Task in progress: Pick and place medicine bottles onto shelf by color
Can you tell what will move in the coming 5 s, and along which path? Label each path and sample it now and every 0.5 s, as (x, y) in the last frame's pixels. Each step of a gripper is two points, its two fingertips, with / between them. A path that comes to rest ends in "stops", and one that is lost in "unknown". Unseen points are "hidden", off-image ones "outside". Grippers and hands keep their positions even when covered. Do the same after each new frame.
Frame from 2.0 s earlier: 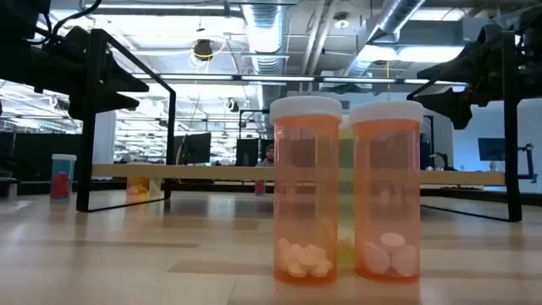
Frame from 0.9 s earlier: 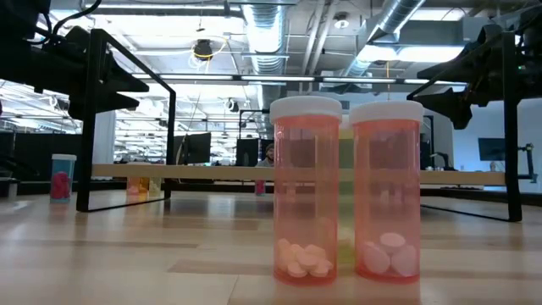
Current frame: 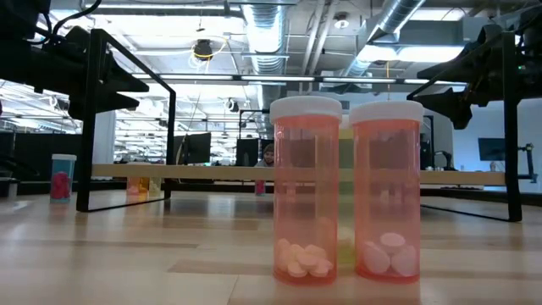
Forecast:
robot's right gripper: (417, 74)/(411, 101) (417, 74)/(411, 101) (417, 74)/(411, 101) (417, 74)/(411, 101) (413, 83)/(422, 104) (422, 53)/(427, 77) (421, 10)/(424, 37) (376, 60)/(393, 81) (363, 134)/(388, 150) (386, 144)/(414, 156) (405, 148)/(433, 157)

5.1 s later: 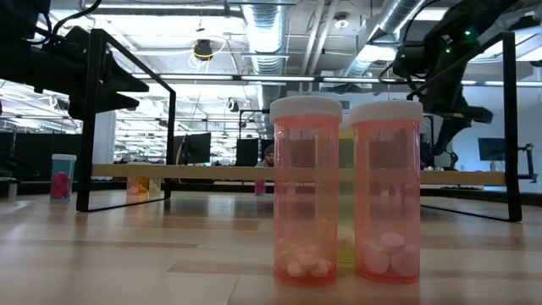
small pink bottle: hidden hidden hidden hidden hidden hidden hidden (363, 111) (353, 105) hidden hidden
robot's right gripper: (404, 149)/(432, 157) (386, 160)/(415, 161) (382, 179)/(413, 180) (386, 184)/(413, 185) (391, 184)/(406, 185) (388, 175)/(402, 177) (367, 128)/(379, 130) (352, 112)/(367, 114) (345, 108)/(361, 111) (347, 127)/(362, 130) (343, 126)/(354, 130)

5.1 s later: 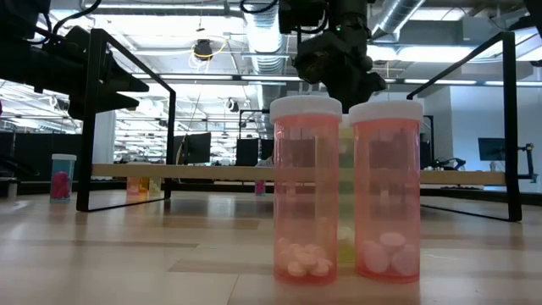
robot's right gripper: (338, 125)/(349, 130) (331, 125)/(341, 130) (325, 132)/(334, 136) (320, 133)/(330, 137) (318, 115)/(333, 122) (338, 109)/(360, 114) (359, 139)/(384, 141) (365, 154)/(389, 158) (366, 171)/(390, 173) (347, 166)/(370, 171) (334, 162)/(350, 168)

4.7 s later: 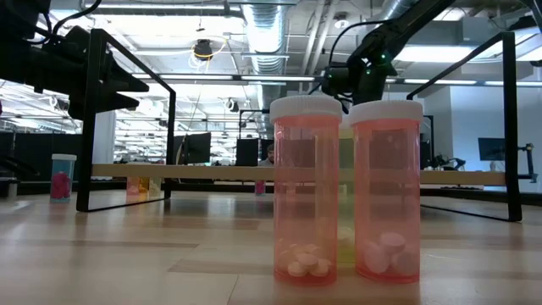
pink bottle with large pills: (387, 191) (387, 191) (387, 191) (387, 191) (387, 191) (382, 191) (373, 191) (368, 191) stops
robot's right gripper: (339, 164)/(360, 170) (337, 163)/(350, 168) (336, 164)/(347, 170) (337, 169)/(345, 175) (338, 183)/(345, 188) (339, 188)/(344, 193) (336, 192)/(341, 198) (336, 193)/(340, 197) (336, 193)/(340, 196) (328, 175)/(334, 178) (309, 144)/(317, 147)

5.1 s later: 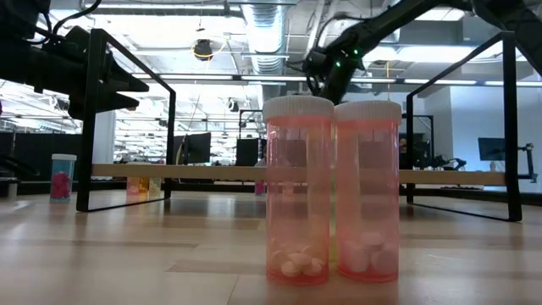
small yellow bottle: hidden hidden (298, 79) (317, 47) (330, 17) hidden (274, 17) (302, 90) (302, 117) (298, 135) (295, 143)
robot's right gripper: (304, 137)/(311, 141) (289, 110)/(297, 114) (294, 72)/(305, 74) (310, 42)/(322, 45) (311, 4)/(326, 11) outside (261, 10)/(277, 19) (290, 82)/(307, 87) (294, 114)/(311, 117) (291, 138)/(307, 140) (285, 134)/(299, 135)

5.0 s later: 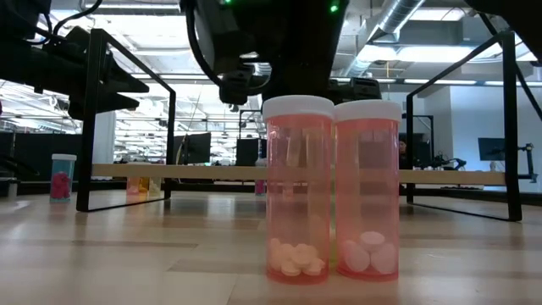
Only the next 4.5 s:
robot's right gripper: (285, 134)/(299, 135) (284, 136)/(299, 137) (282, 138)/(296, 139) (281, 147)/(296, 147) (282, 155)/(303, 155) (275, 146)/(304, 147) (277, 144)/(307, 144) (311, 78)/(350, 81) outside outside

